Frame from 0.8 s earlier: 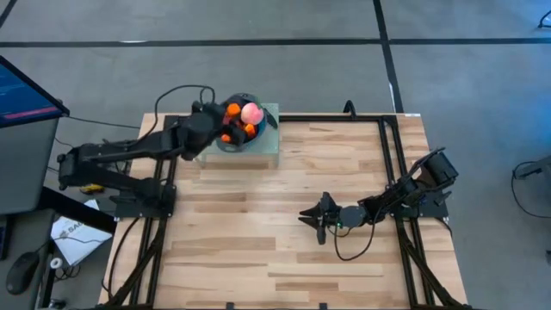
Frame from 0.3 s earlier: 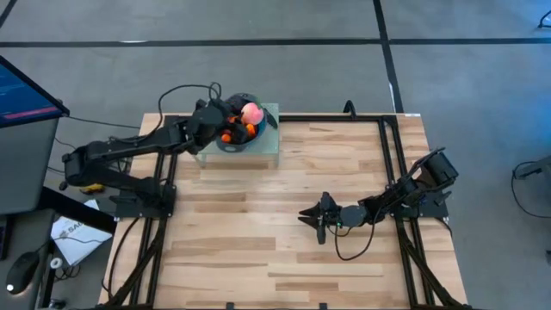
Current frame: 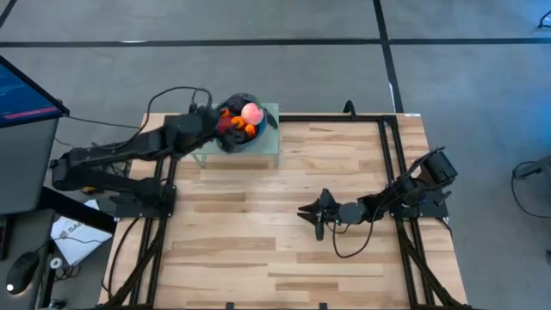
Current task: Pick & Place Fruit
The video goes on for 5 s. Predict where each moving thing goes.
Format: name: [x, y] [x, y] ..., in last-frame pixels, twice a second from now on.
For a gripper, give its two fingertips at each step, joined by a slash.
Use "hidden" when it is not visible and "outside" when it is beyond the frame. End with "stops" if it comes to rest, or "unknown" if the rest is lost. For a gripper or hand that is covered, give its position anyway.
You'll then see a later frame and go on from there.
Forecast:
pink peach: [251, 114] [245, 123] [257, 120] stops
small orange fruit: [238, 121] [226, 133] [225, 112] stops
robot's left gripper: [227, 111]/[240, 122] [228, 167]/[233, 176] [226, 165]/[230, 172] [226, 165]/[230, 172] [226, 165]/[230, 172] [226, 165]/[230, 172] [226, 165]/[230, 173] [226, 165]/[230, 173] [228, 166]/[230, 174] [223, 173]/[223, 173] [214, 174]/[214, 174]
robot's right gripper: [297, 213]/[298, 209] [311, 197]/[311, 193] [341, 181]/[340, 176] [343, 183]/[342, 178] [351, 185]/[350, 181] [349, 187]/[348, 183] stops

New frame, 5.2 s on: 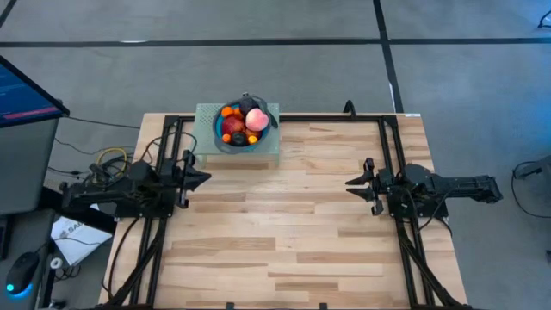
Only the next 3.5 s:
robot's left gripper: [211, 176]/[211, 176] [216, 189]/[216, 189] [221, 193]/[221, 193] [217, 183]/[217, 183] stops

